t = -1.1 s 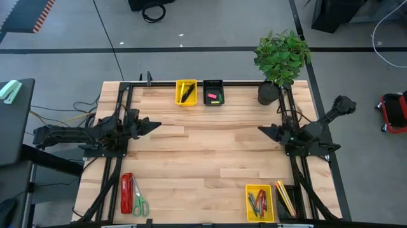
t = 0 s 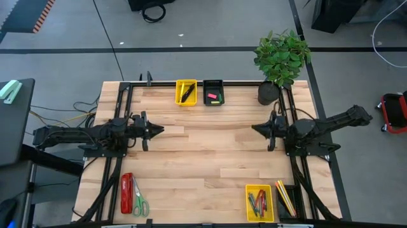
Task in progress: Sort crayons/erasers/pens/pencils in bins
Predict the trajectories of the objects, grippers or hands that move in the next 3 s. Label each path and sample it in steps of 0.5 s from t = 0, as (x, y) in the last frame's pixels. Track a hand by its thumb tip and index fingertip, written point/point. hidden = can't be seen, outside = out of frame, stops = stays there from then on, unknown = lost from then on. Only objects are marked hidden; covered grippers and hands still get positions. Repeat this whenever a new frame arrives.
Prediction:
human hand: outside outside outside outside (0, 217)/(13, 203) (0, 218)/(5, 205) (0, 218)/(4, 206)

